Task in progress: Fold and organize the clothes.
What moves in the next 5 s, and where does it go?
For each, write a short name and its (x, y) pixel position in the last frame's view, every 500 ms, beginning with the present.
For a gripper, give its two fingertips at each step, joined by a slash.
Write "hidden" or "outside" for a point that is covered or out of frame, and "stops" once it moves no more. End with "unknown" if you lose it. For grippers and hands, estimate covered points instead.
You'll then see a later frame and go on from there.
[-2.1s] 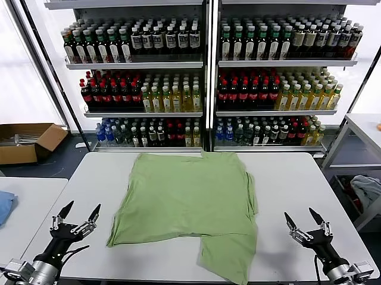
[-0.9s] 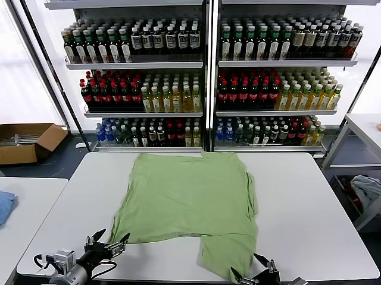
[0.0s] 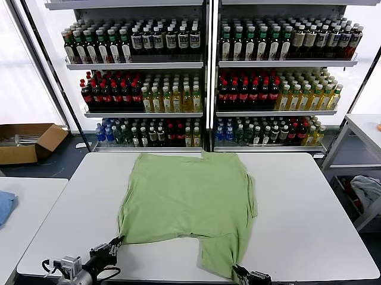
green shirt: (190, 205) (190, 207) (190, 204) (190, 201) (190, 193) (190, 192) (190, 192) (190, 192) (190, 195) (189, 208) (187, 226)
robot's left gripper: (122, 239)/(124, 240) (120, 237)/(122, 238) (120, 242)/(121, 243) (127, 223)/(128, 223) (124, 201)/(125, 201) (124, 194)/(129, 195) (114, 206)/(132, 207) (118, 214)/(134, 215) (124, 218)/(128, 218) (121, 235)/(122, 235) (102, 257)/(108, 257)
robot's right gripper: (234, 264)/(233, 265) (240, 270)/(238, 272) (244, 263)/(242, 264) (242, 217)/(241, 217) (245, 190)/(243, 190) (250, 186)/(241, 189) (264, 205)/(243, 210) (254, 221)/(245, 223) (251, 225)/(250, 226) (259, 248)/(258, 248) (272, 246)/(260, 249)

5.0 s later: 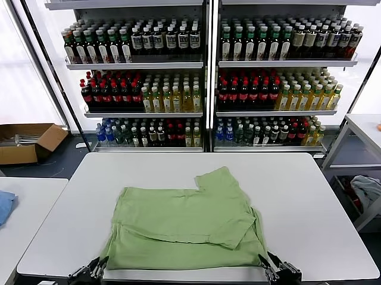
green shirt: (187, 226) (187, 226) (187, 226) (187, 226) (187, 226) (187, 226) (187, 225) (187, 234) (187, 244) stops
robot's left gripper: (102, 257)/(108, 257) (87, 231)/(108, 233) (104, 199)/(124, 203) (114, 188)/(132, 191) (121, 190)/(137, 193) (129, 193)/(135, 194) (129, 188)/(130, 188) (121, 192)/(122, 192) (116, 226)/(117, 227) (100, 233)/(110, 236) (92, 233)/(117, 233)
robot's right gripper: (272, 246)/(260, 249) (274, 199)/(253, 205) (252, 173)/(234, 178) (240, 169)/(224, 174) (230, 173)/(216, 178) (221, 175)/(217, 176) (222, 169)/(221, 169) (240, 184)/(239, 184) (253, 229)/(251, 230) (298, 207)/(283, 209) (330, 204)/(304, 204)

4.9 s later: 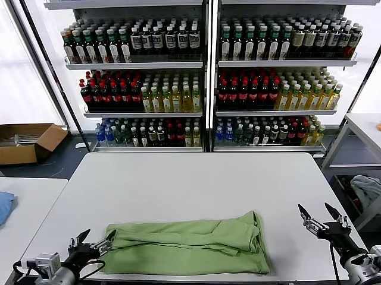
green shirt: (187, 246) (187, 246) (188, 246) (170, 244) (120, 236) (103, 231) (119, 233) (124, 235) stops
robot's left gripper: (92, 231)/(115, 231) (97, 245)/(122, 241) (111, 248)/(124, 246) (111, 239)/(112, 239) (42, 215)/(43, 215) (49, 189)/(50, 189) (104, 198)/(105, 198) (141, 220)/(143, 220) (151, 229)/(167, 234) (99, 208)/(124, 212) (78, 216)/(102, 215)
robot's right gripper: (327, 205)/(301, 205) (338, 202)/(312, 201) (340, 199)/(313, 197) (341, 199)/(315, 197) (339, 195)/(313, 193) (340, 197)/(313, 195) (337, 199)/(310, 197) (337, 202)/(311, 200) (337, 203)/(311, 201) (334, 207)/(308, 205) (333, 208)/(306, 206)

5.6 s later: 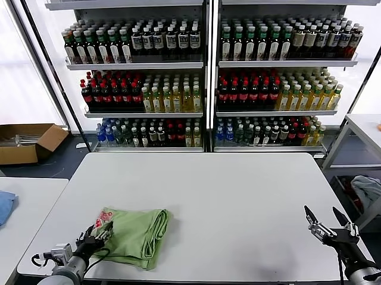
green shirt: (127, 236) (97, 231) (67, 226) (36, 218) (67, 219) (108, 226) (126, 228) (143, 231) (149, 232) (154, 232) (179, 231)
robot's left gripper: (96, 228)/(113, 226) (99, 225)/(103, 225) (41, 213)/(43, 212) outside/(2, 188) (55, 192)/(58, 192) (139, 212)/(141, 212) (167, 211)/(173, 211) (141, 200)/(160, 197) (119, 196)/(142, 192) (111, 195)/(135, 190) (111, 195)/(135, 190)
robot's right gripper: (331, 209)/(305, 206) (331, 208)/(304, 206) (330, 208)/(304, 205) (332, 208)/(306, 206) (332, 208)/(306, 206) (334, 212)/(307, 209) (318, 211)/(291, 210) (251, 215)/(229, 217) (197, 228)/(178, 233) (183, 234)/(177, 236) (220, 230)/(218, 230)

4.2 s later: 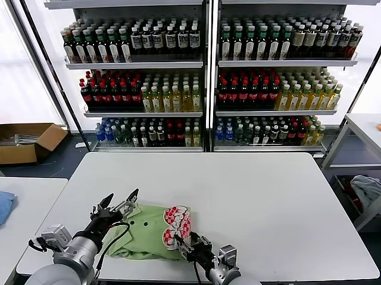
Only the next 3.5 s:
green shirt: (149, 232) (157, 232) (194, 230) (216, 229) stops
robot's left gripper: (115, 195)/(138, 191) (110, 195)/(133, 190) (113, 195)/(136, 190) (114, 196)/(138, 191) (116, 201)/(139, 196) (115, 197)/(138, 193) (108, 194)/(131, 191) (91, 189)/(115, 187)
robot's right gripper: (189, 232)/(174, 237) (190, 233)/(188, 233) (240, 227)/(238, 228) (261, 215)/(245, 219) (235, 216)/(213, 221) (242, 201)/(219, 205) (292, 195)/(267, 197) (321, 201)/(293, 202)

